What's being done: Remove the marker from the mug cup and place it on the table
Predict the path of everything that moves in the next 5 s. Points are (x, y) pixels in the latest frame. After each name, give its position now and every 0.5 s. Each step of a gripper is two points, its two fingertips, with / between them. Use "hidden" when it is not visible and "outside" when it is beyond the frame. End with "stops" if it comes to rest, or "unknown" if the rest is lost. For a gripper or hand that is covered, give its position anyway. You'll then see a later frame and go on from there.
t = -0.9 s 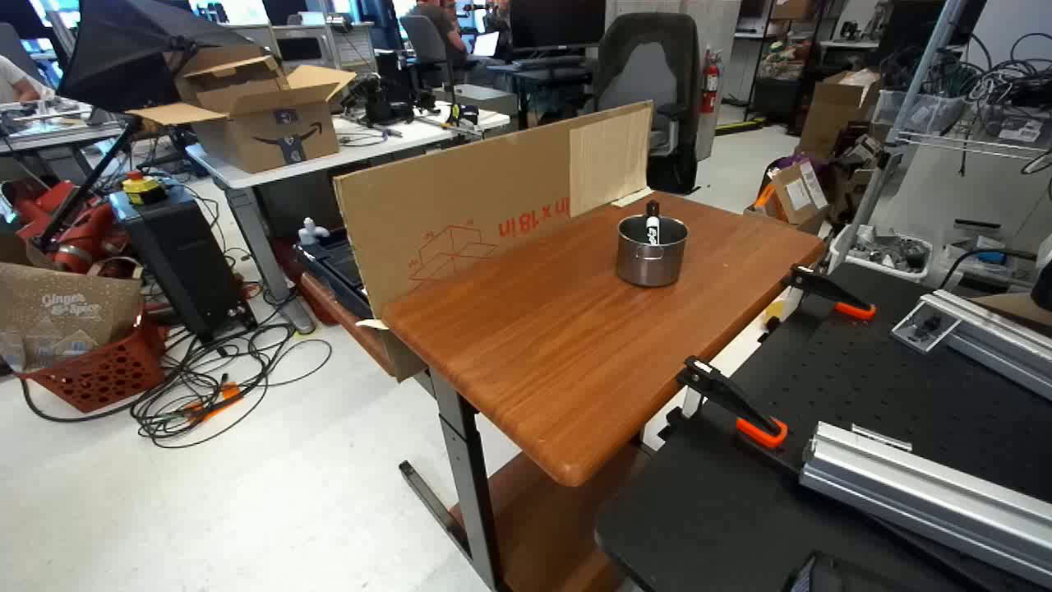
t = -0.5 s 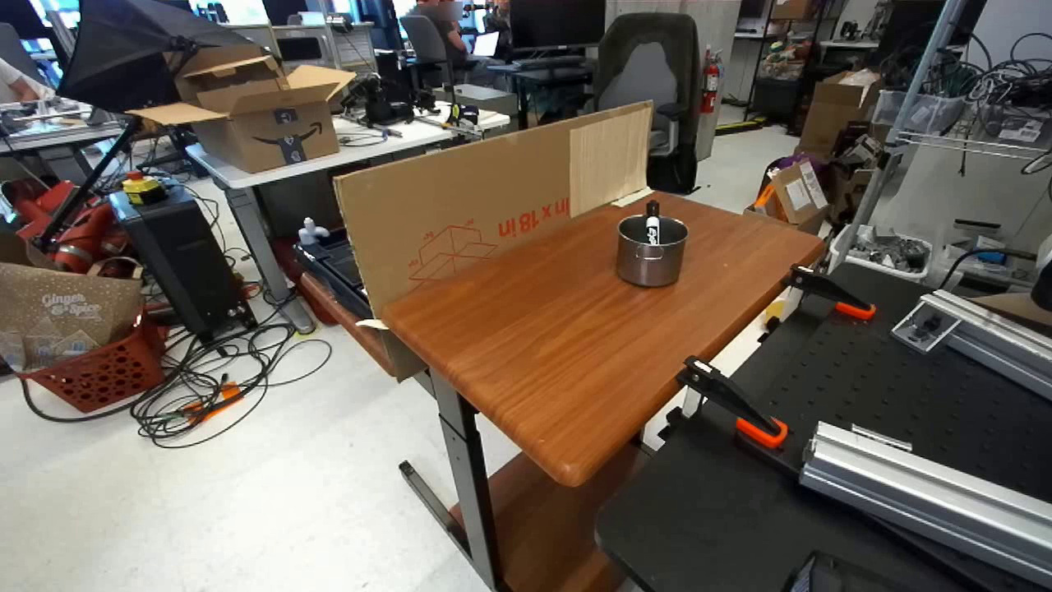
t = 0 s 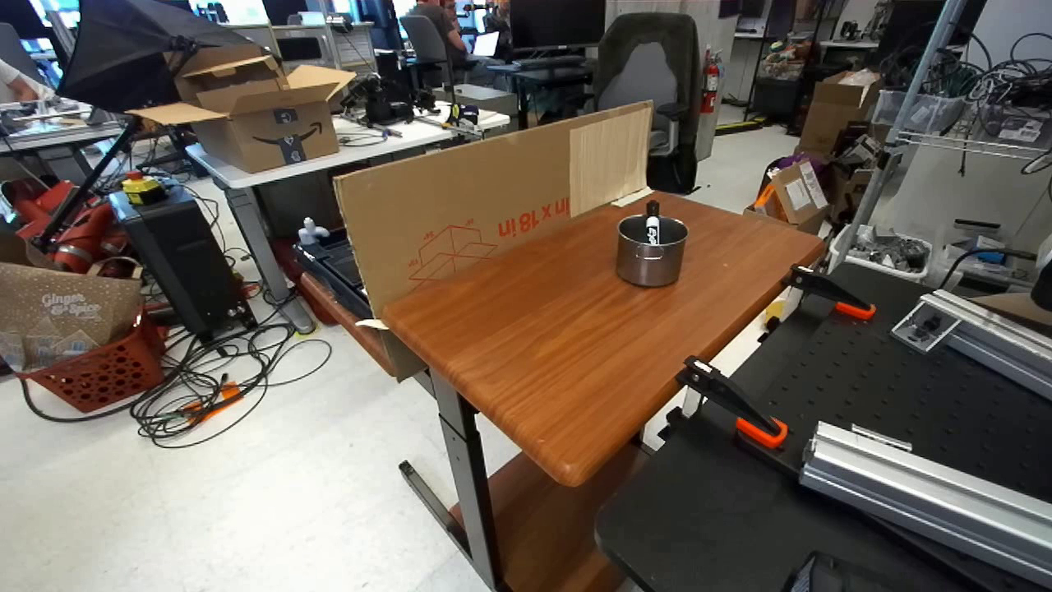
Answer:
black and white marker: (653, 238) (653, 238) (653, 238) (653, 238) (653, 238) (653, 238) (654, 238) (655, 231) (651, 198) (632, 156) (612, 156)
gripper: (780, 34)/(736, 18) (706, 110)/(652, 94) (697, 158)/(641, 151) (709, 186)/(651, 186) (703, 194)/(645, 196) (691, 202)/(636, 206) (671, 213)/(649, 215) (660, 209)/(648, 210) (655, 177)/(643, 177) (641, 125)/(628, 122) (625, 136)/(613, 130)

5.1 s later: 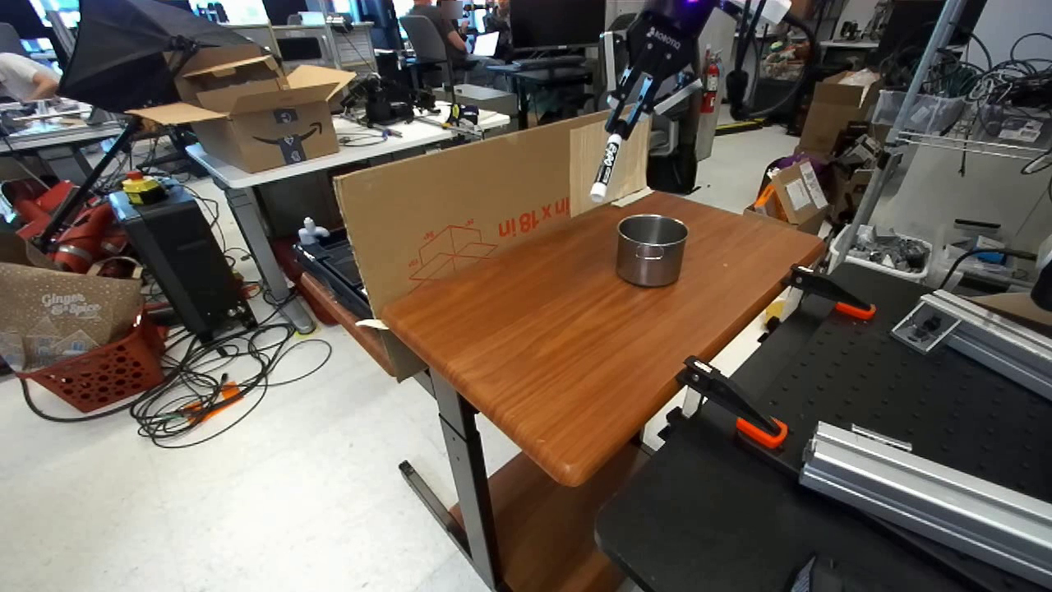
black and white marker: (610, 158) (588, 181) (585, 203) (589, 220) (595, 227) (599, 231) stops
gripper: (623, 139)/(610, 134) (605, 165)/(593, 160) (598, 190)/(587, 186) (608, 203)/(597, 200) (612, 216)/(602, 213) (615, 228)/(605, 226) (624, 229)/(596, 224) (636, 228)/(588, 220) (635, 227)/(587, 218) (632, 207)/(582, 198) (640, 164)/(583, 153)

